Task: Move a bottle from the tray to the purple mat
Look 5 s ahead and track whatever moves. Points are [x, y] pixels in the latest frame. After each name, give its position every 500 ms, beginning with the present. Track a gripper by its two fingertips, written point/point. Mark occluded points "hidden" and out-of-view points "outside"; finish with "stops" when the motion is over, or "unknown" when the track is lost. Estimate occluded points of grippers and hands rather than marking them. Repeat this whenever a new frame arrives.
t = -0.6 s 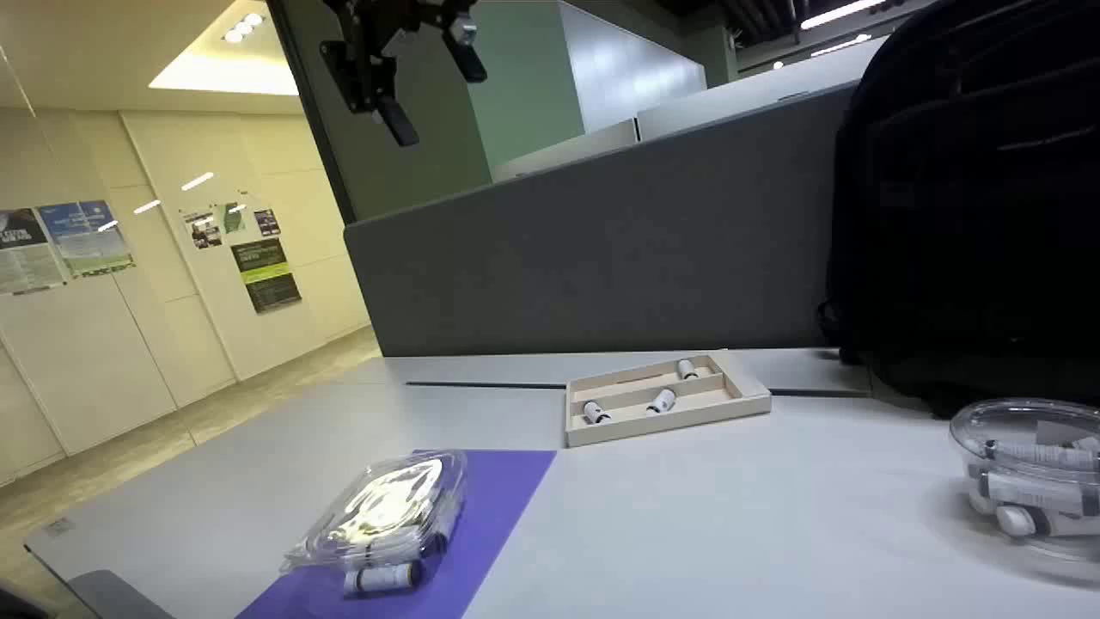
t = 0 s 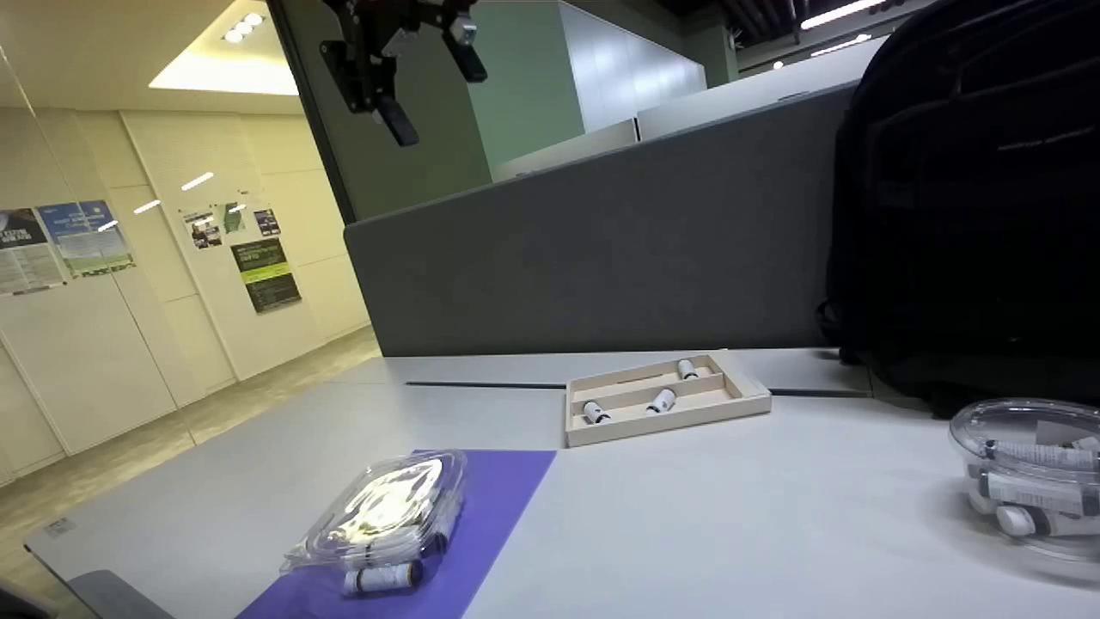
small white bottle: [662, 402] [662, 402] [662, 402] [662, 402] [662, 402] [662, 402] [662, 402] [661, 402] [659, 401] [654, 400] [614, 392]
gripper: [478, 80]/[415, 139] [478, 86]/[414, 143] [551, 232]/[484, 261] [613, 308]/[553, 318] [653, 317]/[597, 321] [658, 322]/[602, 325] [672, 371]/[616, 373] [678, 386]/[622, 389] [679, 399]/[626, 400] [670, 408]/[646, 408] [664, 385]/[647, 386]

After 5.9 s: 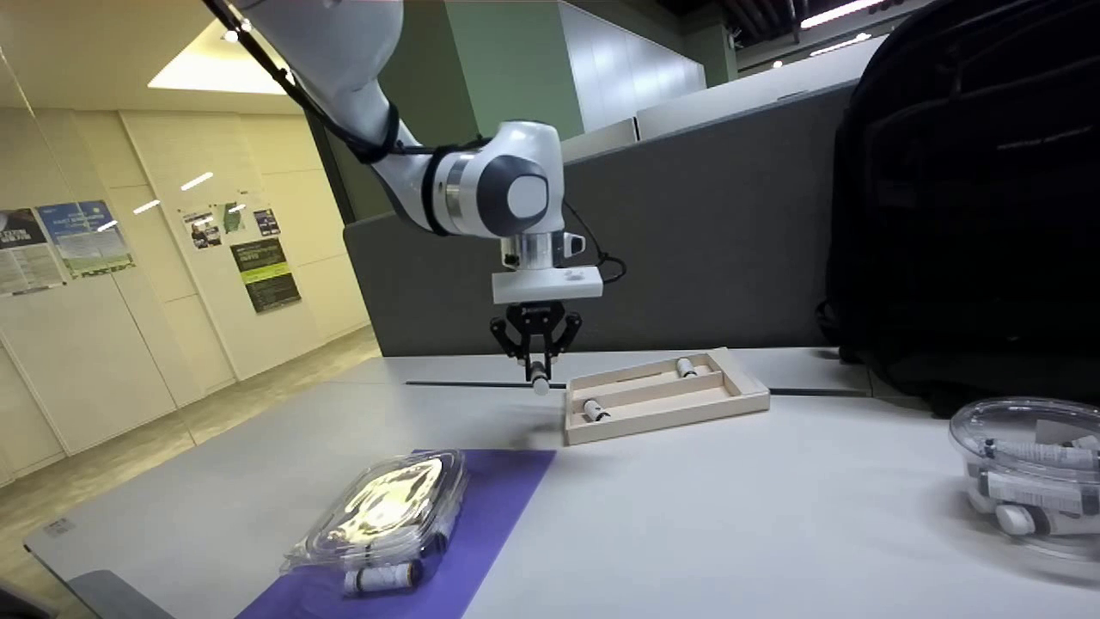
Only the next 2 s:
small white bottle: [540, 378] [520, 418] [514, 456] [515, 471] [517, 471]
gripper: [548, 377]/[532, 378] [522, 410]/[505, 413] [525, 452]/[507, 455] [539, 442]/[494, 451] [573, 384]/[512, 396]

